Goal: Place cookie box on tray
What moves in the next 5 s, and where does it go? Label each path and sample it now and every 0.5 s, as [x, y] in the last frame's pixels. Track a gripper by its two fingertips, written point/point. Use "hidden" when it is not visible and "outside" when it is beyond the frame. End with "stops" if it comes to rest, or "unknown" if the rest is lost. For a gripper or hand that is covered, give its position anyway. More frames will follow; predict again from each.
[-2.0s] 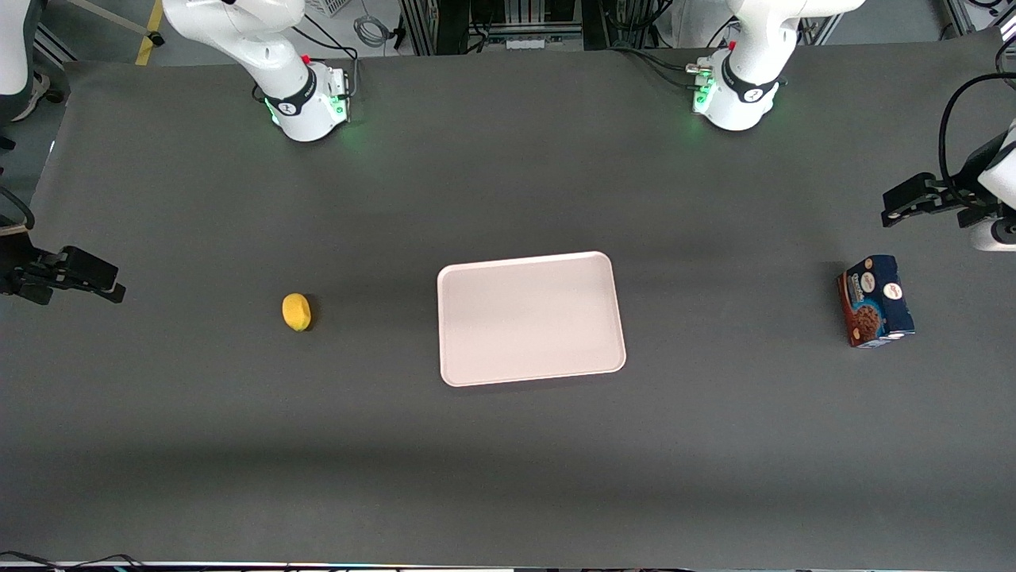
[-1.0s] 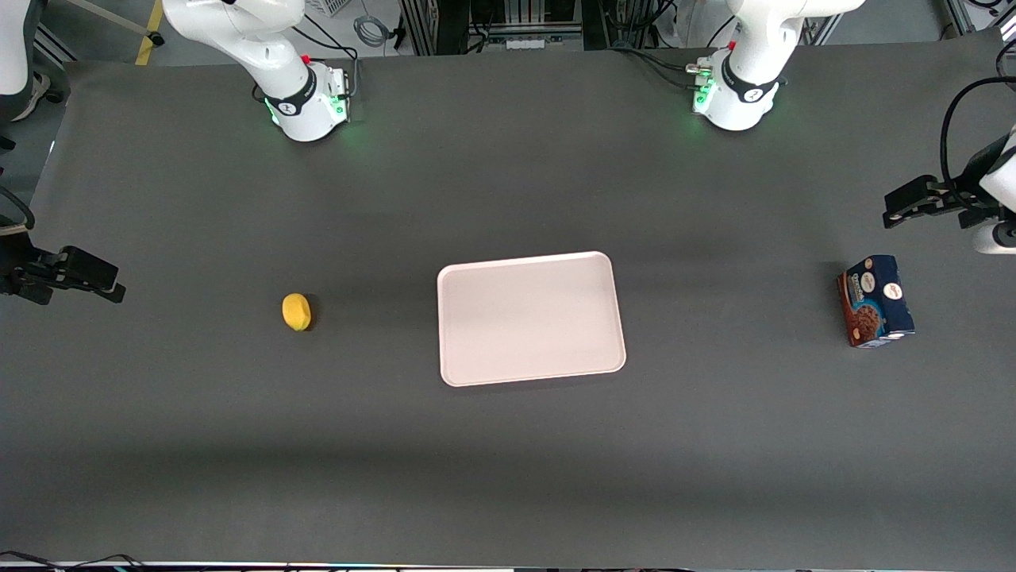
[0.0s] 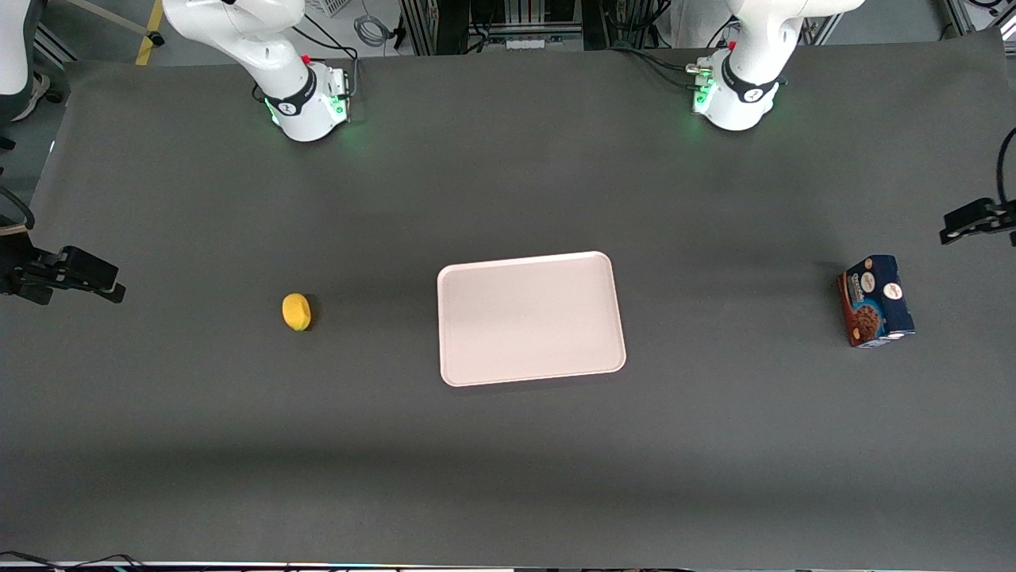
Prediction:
blue cookie box: [875, 300] [875, 300] [875, 300] [875, 300] [875, 300] [875, 300] [875, 300] [875, 301] [878, 305] [910, 307] [976, 287]
right gripper: [941, 237]/[945, 219] [886, 255]/[881, 239] [870, 264]/[863, 248] [862, 276]/[856, 261] [859, 286]/[849, 270] [863, 291]/[849, 275] [862, 294]/[849, 279] [865, 296]/[855, 284] [874, 300]/[864, 290] [911, 301]/[902, 291] [984, 284]/[978, 274]

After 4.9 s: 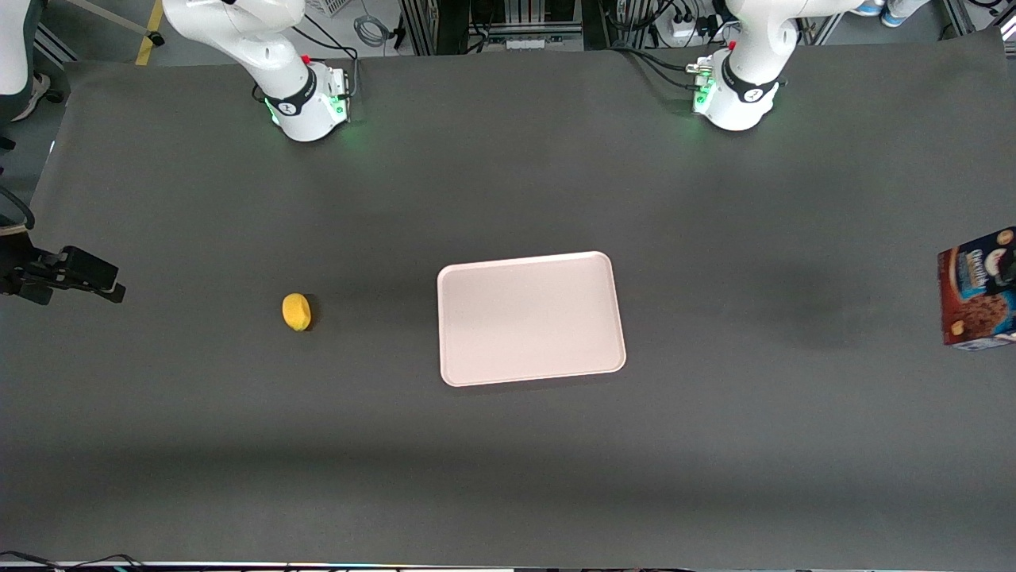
blue cookie box: [987, 288] [931, 286] [822, 272] [678, 239] [614, 261] [587, 292] [581, 304] stops
right gripper: [997, 284]/[991, 275] [931, 283]/[927, 272] [817, 269]/[818, 257] [669, 239]/[679, 231] [603, 258]/[621, 252] [575, 288]/[599, 285] [569, 301]/[594, 299] [570, 304]/[594, 300] [571, 304]/[595, 300] [568, 304]/[599, 300] [560, 305]/[606, 299]

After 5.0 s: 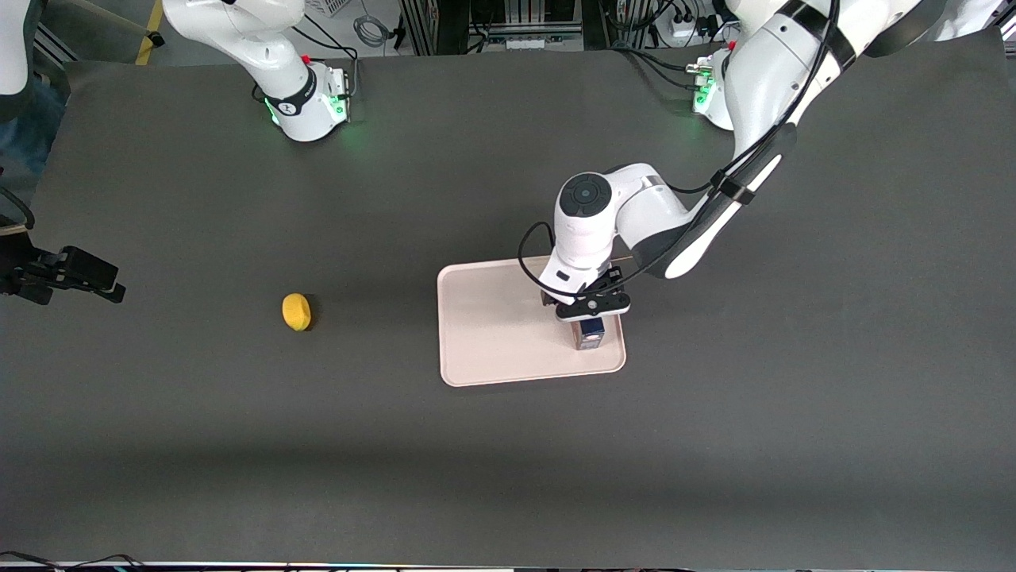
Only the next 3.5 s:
right gripper: [560, 305]/[606, 299] [563, 304]/[611, 298] [619, 281]/[659, 272] [814, 232]/[811, 210] [889, 246]/[887, 224] [875, 249]/[873, 227] [860, 244]/[857, 222] [851, 241]/[848, 219]

